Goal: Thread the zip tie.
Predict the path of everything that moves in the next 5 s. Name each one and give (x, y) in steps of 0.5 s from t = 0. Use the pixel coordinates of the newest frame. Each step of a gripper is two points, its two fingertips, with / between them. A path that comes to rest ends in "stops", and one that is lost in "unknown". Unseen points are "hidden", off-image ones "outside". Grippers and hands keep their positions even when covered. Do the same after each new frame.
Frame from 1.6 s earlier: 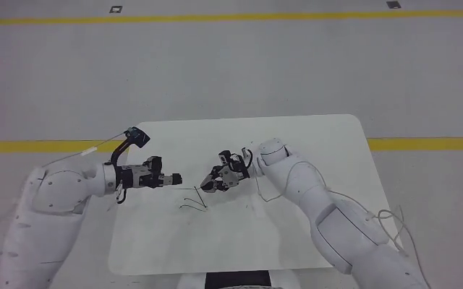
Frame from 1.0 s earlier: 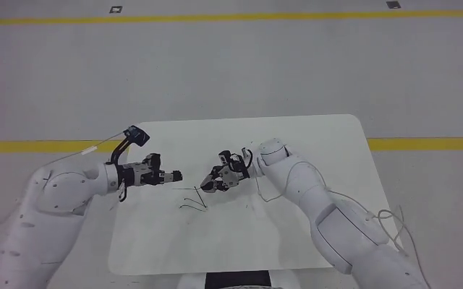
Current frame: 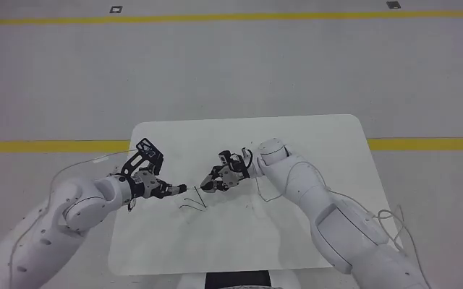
robot's left gripper: (160, 163)/(186, 191) (162, 163)/(187, 195) (161, 159)/(186, 193) (161, 159)/(186, 193) (161, 159)/(186, 193) (162, 159)/(187, 194) (167, 162)/(189, 200) (169, 162)/(188, 204) (169, 163)/(185, 206) (179, 170)/(189, 211) (184, 176)/(190, 205)

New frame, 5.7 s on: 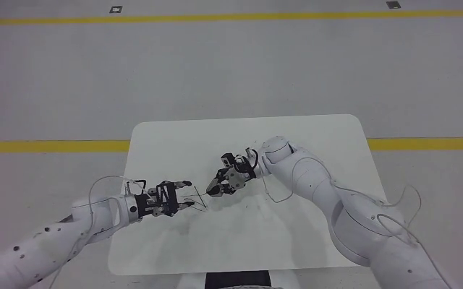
black zip tie: (196, 194) (196, 194) (196, 194) (196, 194) (196, 194) (195, 194) (190, 191) (179, 186) (172, 183) (173, 180) (178, 175)
robot's left gripper: (189, 181)/(193, 204) (192, 183)/(195, 204) (198, 187)/(200, 205) (202, 188)/(204, 204) (204, 189)/(205, 200) (205, 193)/(205, 194) (200, 188)/(200, 189) (188, 180)/(188, 181) (183, 179)/(183, 180) (183, 176)/(183, 176) (187, 167)/(187, 168)
robot's right gripper: (205, 191)/(206, 192) (205, 191)/(206, 192) (205, 191)/(206, 192) (205, 191)/(206, 192) (205, 191)/(206, 192) (205, 191)/(206, 192) (201, 183)/(211, 200) (200, 171)/(220, 207) stops

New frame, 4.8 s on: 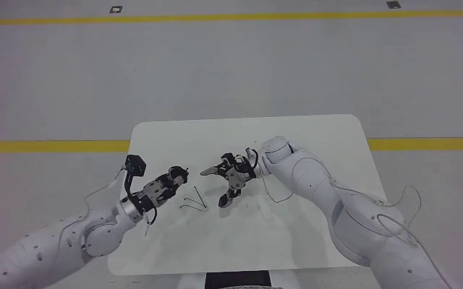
black zip tie: (177, 177) (179, 172) (175, 164) (165, 156) (158, 152) (158, 152) (158, 153) (160, 159) (159, 169) (157, 183) (155, 197)
robot's left gripper: (186, 172)/(187, 172) (189, 165)/(189, 165) (183, 158)/(183, 158) (175, 148)/(175, 148) (169, 148)/(169, 148) (169, 148)/(169, 148) (169, 148)/(169, 148) (170, 149)/(170, 149) (165, 170)/(165, 170) (165, 180)/(165, 180) (165, 198)/(165, 198)
robot's right gripper: (200, 171)/(220, 207) (200, 171)/(220, 207) (200, 171)/(220, 207) (200, 171)/(220, 207) (203, 154)/(217, 186) (200, 146)/(215, 163) (198, 144)/(220, 138) (194, 151)/(217, 136) (200, 154)/(223, 134) (199, 159)/(221, 136) (199, 159)/(221, 136)

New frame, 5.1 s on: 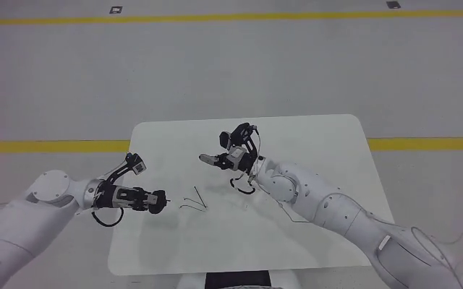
black zip tie: (155, 199) (154, 199) (142, 185) (135, 178) stops
robot's left gripper: (166, 202)/(166, 202) (166, 203)/(166, 202) (159, 191)/(159, 191) (146, 178)/(146, 178) stops
robot's right gripper: (199, 159)/(221, 136) (198, 178)/(220, 150) (196, 191)/(216, 161) (194, 204)/(212, 169) (184, 212)/(206, 180) (180, 220)/(204, 186) (176, 222)/(203, 192) (177, 228)/(204, 196) (184, 219)/(199, 203) (187, 215)/(201, 201) (188, 212)/(202, 199)

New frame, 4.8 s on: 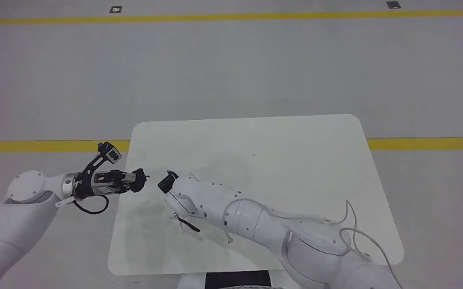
robot's right gripper: (189, 212)/(203, 199) (188, 213)/(199, 202) (189, 215)/(200, 204) (194, 210)/(197, 207) (196, 208)/(196, 208) (193, 212)/(199, 205) (198, 208)/(198, 208) stops

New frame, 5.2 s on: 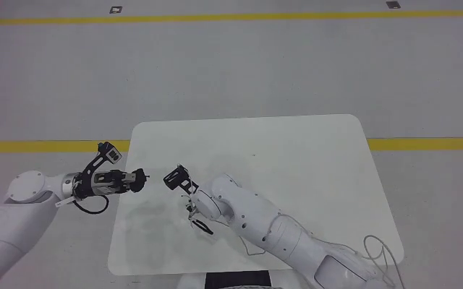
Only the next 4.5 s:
curved black zip tie: (190, 203) (188, 187) (187, 172) (184, 162) (178, 156) (170, 147) (170, 146) (169, 144) (166, 145) (159, 149)
robot's left gripper: (146, 178)/(146, 178) (146, 178)/(146, 178) (146, 178)/(146, 178) (146, 178)/(146, 178) (146, 178)/(146, 178) (146, 178)/(146, 178) (146, 178)/(146, 178) (148, 178)/(148, 178) (149, 169)/(149, 169) (149, 169)/(149, 169)
robot's right gripper: (194, 204)/(194, 204) (194, 204)/(194, 203) (186, 175)/(186, 175) (182, 163)/(182, 163) (177, 154)/(178, 154) (168, 150)/(169, 150) (173, 142)/(173, 142) (166, 144)/(166, 144) (163, 148)/(164, 148) (158, 151)/(159, 151)

